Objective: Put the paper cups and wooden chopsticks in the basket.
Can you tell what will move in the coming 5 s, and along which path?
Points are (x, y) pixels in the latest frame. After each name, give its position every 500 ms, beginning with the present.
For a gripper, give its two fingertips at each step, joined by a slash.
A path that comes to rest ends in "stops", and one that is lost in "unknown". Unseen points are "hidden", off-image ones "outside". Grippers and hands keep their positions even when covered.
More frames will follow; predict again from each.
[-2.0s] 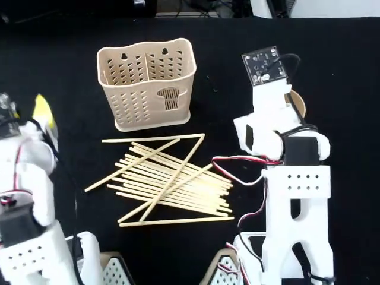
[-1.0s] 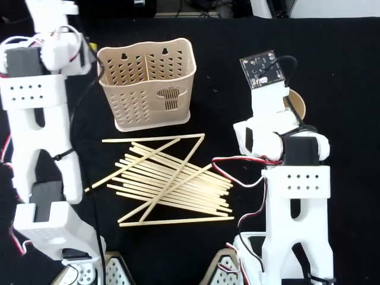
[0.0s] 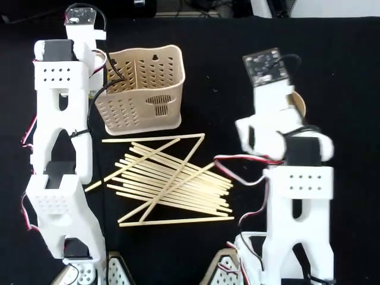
stack of brown paper cups: (279, 117) (279, 117) (279, 117) (278, 116) (264, 101) (241, 78) (219, 55) (203, 45) (191, 42) (182, 54) (177, 64)
right gripper: (257, 111)/(281, 105) (263, 112)/(286, 104) (269, 113)/(290, 102) (261, 116)/(283, 105) (244, 105)/(265, 95) (221, 85)/(241, 76) (199, 65)/(217, 56) (182, 59)/(199, 49) (168, 62)/(185, 51) (160, 78)/(178, 63) (157, 89)/(175, 71)

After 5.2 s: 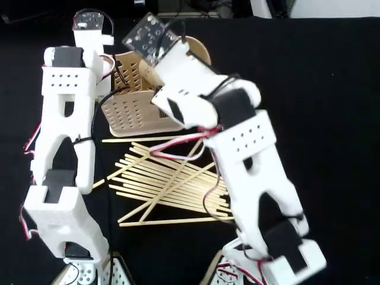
stack of brown paper cups: (176, 64) (176, 65) (176, 67) (174, 69) (167, 72) (165, 81) (165, 85) (164, 82) (162, 78) (161, 75) (161, 74)
wooden chopstick: (172, 179) (172, 179) (172, 179) (172, 179) (172, 179) (172, 179) (172, 179) (171, 177) (168, 175) (165, 173) (162, 172)
left gripper: (111, 84)/(100, 93) (110, 87)/(100, 95) (110, 89)/(100, 96) (109, 91)/(100, 97) (109, 91)/(100, 97) (109, 91)/(100, 97) (109, 91)/(100, 97) (107, 86)/(97, 92) (104, 79)/(91, 85) (96, 68)/(84, 75) (83, 66)/(70, 73)
right gripper: (157, 90)/(174, 71) (157, 89)/(173, 71) (157, 88)/(172, 70) (155, 89)/(170, 71) (150, 93)/(167, 72) (150, 92)/(167, 66) (184, 73)/(208, 53) (205, 62)/(231, 48) (202, 63)/(225, 51) (192, 53)/(213, 47) (181, 46)/(202, 43)

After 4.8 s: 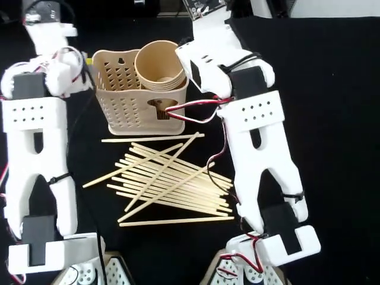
wooden chopstick: (176, 175) (176, 175) (176, 175) (176, 175) (176, 175) (176, 175) (176, 175) (176, 176) (176, 176) (176, 165) (174, 138)
wooden chopstick: (172, 179) (172, 179) (172, 179) (172, 179) (172, 179) (172, 179) (172, 179) (174, 180) (175, 180) (177, 169) (176, 144)
wooden chopstick: (132, 166) (132, 166) (132, 166) (132, 166) (132, 166) (132, 166) (132, 166) (127, 160) (123, 156) stops
wooden chopstick: (162, 172) (162, 172) (162, 172) (162, 172) (162, 172) (162, 172) (162, 172) (165, 168) (166, 163) (162, 151) (153, 146)
wooden chopstick: (166, 192) (166, 192) (166, 192) (166, 192) (166, 192) (166, 192) (166, 192) (172, 189) (178, 184) (182, 174) (181, 152)
left gripper: (91, 60)/(78, 68) (74, 86)/(63, 93) (74, 128)/(64, 135) (84, 155)/(74, 164) (83, 156)/(74, 166) (83, 156)/(74, 166) (88, 164)/(78, 172) (90, 166)/(79, 173) stops
right gripper: (182, 43)/(204, 42) (181, 49)/(202, 44) (179, 55)/(199, 49) (180, 52)/(202, 45) (179, 110)/(200, 96) (171, 177)/(191, 154) (167, 201)/(186, 173) (171, 194)/(183, 176) (176, 188)/(181, 177) (180, 176)/(186, 166) (175, 150)/(182, 142)

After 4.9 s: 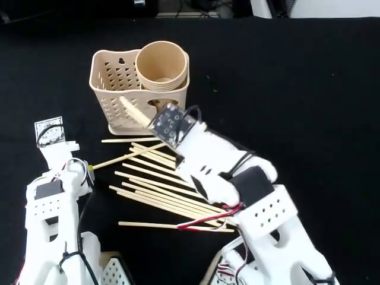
wooden chopstick: (174, 143) (161, 117) (134, 81) (111, 60) (91, 52) (106, 69) (116, 79) stops
wooden chopstick: (176, 149) (162, 128) (134, 91) (109, 65) (88, 56) (104, 73) (113, 83) stops
wooden chopstick: (159, 147) (147, 147) (147, 159) (146, 167) stops
wooden chopstick: (181, 156) (187, 180) (188, 194) (187, 189) stops
left gripper: (91, 167)/(80, 173) (91, 167)/(80, 173) (91, 167)/(80, 173) (91, 167)/(80, 173) (91, 167)/(80, 173) (90, 166)/(80, 173) (90, 166)/(80, 172) (94, 170)/(82, 174) (115, 191)/(102, 183) (137, 212)/(121, 193) (152, 217)/(136, 193)
right gripper: (176, 154)/(183, 146) (148, 123)/(158, 113) (112, 78)/(124, 64) (90, 54)/(102, 41) (75, 48)/(86, 39) (95, 41)/(120, 33) (157, 57)/(185, 49) (255, 100)/(275, 94) (251, 122)/(270, 117) (247, 145)/(265, 140) (245, 159)/(262, 154)

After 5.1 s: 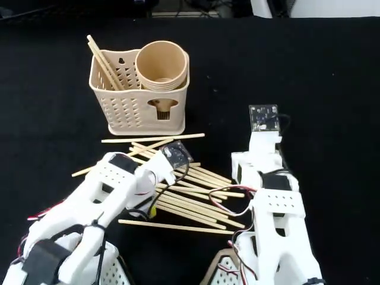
wooden chopstick: (187, 189) (187, 189) (187, 189) (187, 189) (186, 184) (183, 172) (180, 161) (179, 156) stops
wooden chopstick: (176, 227) (175, 234) (173, 242) (173, 243) (174, 238) (175, 225) (176, 212) (177, 209) (178, 212) stops
wooden chopstick: (163, 204) (166, 208) (166, 205) (166, 205) (165, 201) (164, 192) (162, 183) (162, 182) (163, 186) (163, 186) (170, 194)
wooden chopstick: (171, 210) (173, 216) (173, 219) (174, 220) (174, 217) (175, 208) (176, 199) (176, 195) (176, 195) (176, 195) (177, 202)
left gripper: (154, 213)/(137, 190) (157, 222)/(142, 196) (156, 220)/(145, 200) (157, 223)/(145, 200) (157, 223)/(145, 201) (154, 220)/(145, 202) (152, 217)/(144, 204) (150, 216)/(141, 203) (148, 217)/(136, 199) (146, 221)/(135, 200) (148, 216)/(139, 197)

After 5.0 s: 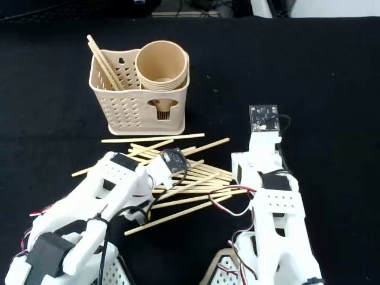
left gripper: (148, 216)/(139, 197) (153, 215)/(144, 200) (154, 222)/(146, 205) (153, 235)/(143, 212) (152, 236)/(141, 213) (151, 233)/(141, 212) (150, 229)/(141, 211) (150, 229)/(140, 211) (149, 233)/(139, 211) (149, 237)/(138, 212) (150, 240)/(138, 214)

